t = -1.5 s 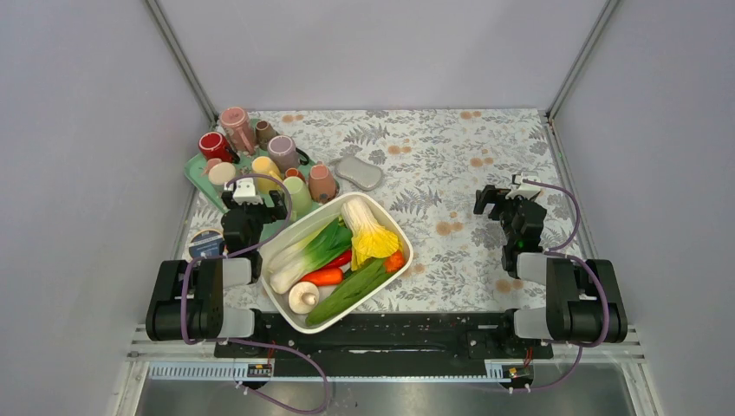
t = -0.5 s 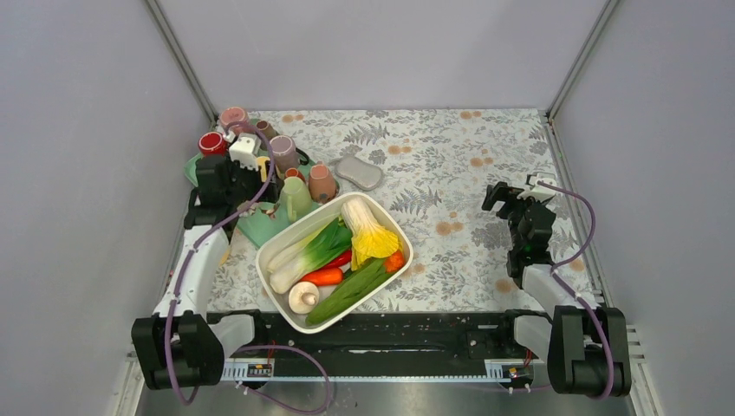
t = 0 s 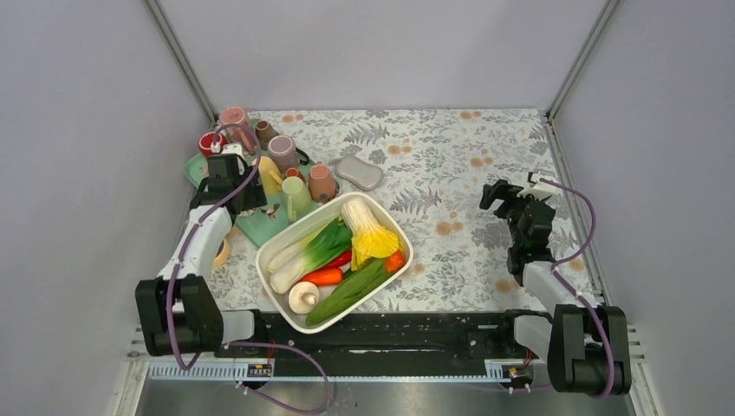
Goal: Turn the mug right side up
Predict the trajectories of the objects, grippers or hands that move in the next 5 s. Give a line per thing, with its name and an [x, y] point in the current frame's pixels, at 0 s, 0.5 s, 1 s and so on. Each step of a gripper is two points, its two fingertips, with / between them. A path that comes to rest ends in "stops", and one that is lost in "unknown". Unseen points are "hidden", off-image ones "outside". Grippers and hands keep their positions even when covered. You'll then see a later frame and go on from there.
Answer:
cream patterned mug: hidden hidden hidden [224, 178] [227, 178] [232, 178] [249, 169] [271, 155] [286, 151] [356, 147] [426, 125]
robot's left gripper: [239, 202]/[261, 198] [238, 207]/[259, 199] [229, 201]/[245, 195] [227, 207]/[241, 202] [229, 210]/[234, 208] [226, 202]/[232, 199] [239, 192]/[244, 190] [272, 183]/[276, 180] [294, 180]/[298, 178] [271, 173]/[298, 166] [257, 177]/[288, 182]
robot's right gripper: [486, 185]/[516, 191] [484, 183]/[513, 188] [483, 181]/[512, 185] [482, 181]/[511, 185] [481, 181]/[509, 186] [430, 176]/[455, 174] [332, 170]/[346, 169] [300, 157]/[310, 164] [300, 158]/[301, 159] [349, 156]/[350, 156] [420, 125]/[423, 124]

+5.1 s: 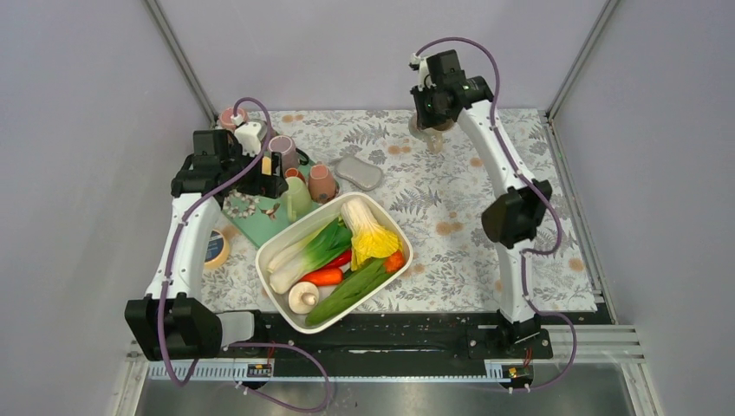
cream patterned mug: [428, 126] [430, 140] [431, 153] [431, 161] [428, 156] [423, 142] [416, 120] stops
robot's left gripper: [257, 179]/[287, 186] [259, 187]/[288, 194] [259, 188]/[289, 195] [260, 188]/[289, 195] [260, 188]/[289, 195] [259, 188]/[289, 196] [259, 189]/[288, 197] [261, 190]/[289, 198] [274, 198]/[293, 203] [284, 201]/[292, 204] [285, 201]/[288, 202]
robot's right gripper: [419, 126]/[422, 125] [423, 162]/[426, 161] [417, 165]/[431, 159] [422, 160]/[446, 147] [435, 183]/[449, 177] [435, 167]/[441, 165] [425, 138]/[430, 136] [416, 140]/[440, 131] [432, 139]/[462, 128] [435, 156]/[466, 146] [427, 160]/[457, 152]

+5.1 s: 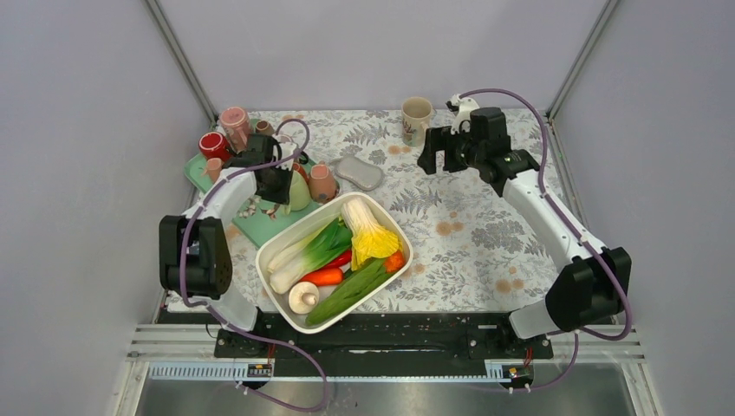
light green mug: [295, 191] [291, 170] [312, 150] [333, 145] [391, 150] [427, 159] stops
robot's left gripper: [284, 201]/[288, 201] [281, 183]/[284, 184] [303, 156]/[305, 157] [323, 162]/[326, 162] [293, 167]/[320, 176] [279, 177]/[308, 189] [276, 188]/[303, 199] [277, 193]/[303, 202] [266, 177]/[291, 172] [252, 183]/[275, 174] [244, 191]/[258, 185]
robot's right gripper: [418, 162]/[446, 156] [362, 174]/[383, 170] [336, 159]/[349, 158] [331, 150]/[331, 149] [386, 146]/[387, 146] [419, 175]/[420, 174] [414, 169]/[415, 168] [409, 175]/[420, 167] [407, 153]/[430, 142] [411, 167]/[434, 155] [410, 170]/[432, 158]

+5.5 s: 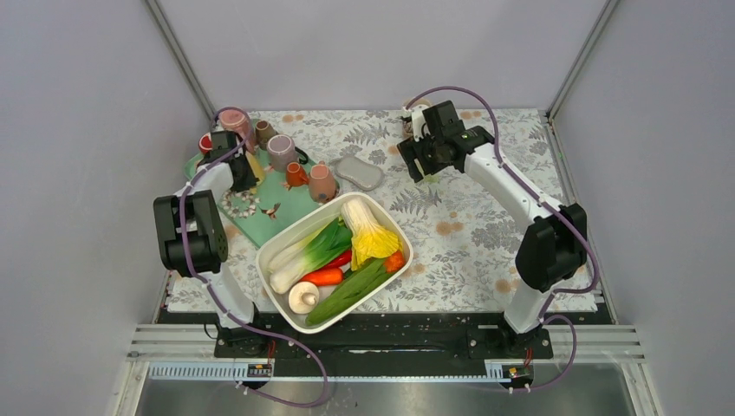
yellow mug: [252, 169] [264, 165] [287, 146] [315, 139] [329, 143] [378, 143] [451, 139] [468, 157] stops
robot's left gripper: [250, 187]/[252, 186] [260, 183]/[263, 182] [287, 166]/[290, 165] [311, 167]/[314, 167] [326, 169]/[328, 168] [311, 166]/[334, 169] [288, 167]/[316, 175] [276, 175]/[305, 183] [273, 188]/[300, 193] [224, 171]/[253, 162] [195, 150]/[226, 141]
robot's right gripper: [411, 175]/[433, 163] [372, 183]/[395, 170] [316, 178]/[332, 170] [323, 153]/[335, 152] [334, 145]/[334, 145] [370, 152]/[370, 152] [453, 127]/[453, 127] [459, 162]/[459, 162] [451, 161]/[460, 158] [453, 151]/[472, 145] [456, 166]/[477, 160]

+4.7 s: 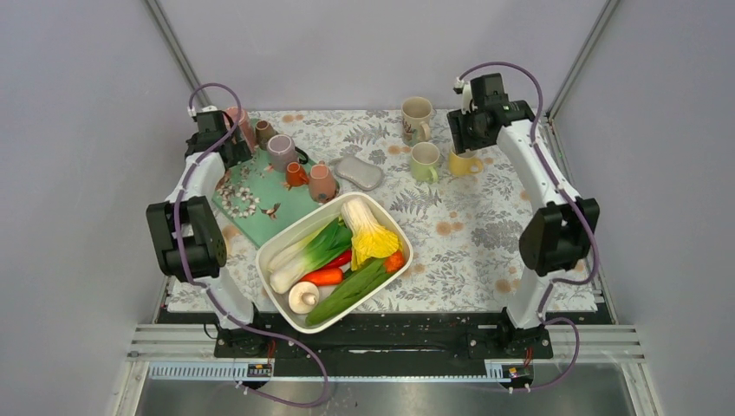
salmon pink printed mug: [210, 174] [210, 174] [212, 176] [221, 183] [231, 190] [232, 191] [232, 191] [242, 189] [270, 176] [303, 183] [323, 183]
robot's left gripper: [214, 168]/[242, 157] [182, 146]/[213, 136] [192, 162]/[222, 163] [199, 166]/[221, 173] [218, 189]/[240, 197] [219, 182]/[239, 186] [224, 187]/[243, 190] [234, 185]/[252, 185] [257, 161]/[272, 162] [308, 183]/[316, 195] [319, 180]/[329, 186]
robot's right gripper: [456, 151]/[477, 146] [455, 167]/[476, 161] [454, 169]/[476, 163] [452, 171]/[474, 165] [451, 171]/[472, 165] [451, 172]/[473, 166] [449, 171]/[471, 164] [417, 175]/[439, 165] [344, 189]/[360, 175] [341, 183]/[353, 159] [362, 211]/[371, 181]

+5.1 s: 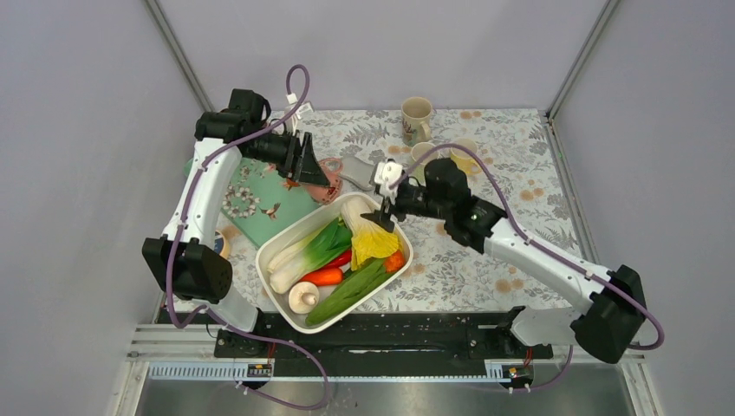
salmon pink printed mug: [324, 182] [334, 179] [338, 179] [347, 167] [362, 156] [376, 161] [390, 165] [389, 171] [389, 171] [408, 173] [449, 197]
robot's left gripper: [321, 179]/[330, 183] [334, 179]/[342, 177] [343, 179]/[349, 175] [344, 182]/[349, 172] [300, 145]/[326, 147] [275, 156]/[305, 165] [271, 166]/[301, 178] [282, 169]/[309, 185] stops
robot's right gripper: [361, 214]/[369, 183] [350, 186]/[364, 153] [343, 184]/[351, 163] [347, 166]/[349, 163] [385, 142]/[388, 139] [398, 141]/[401, 140] [399, 165]/[401, 164] [398, 172]/[401, 172] [398, 172]/[401, 172] [416, 171]/[419, 170] [464, 197]/[467, 197]

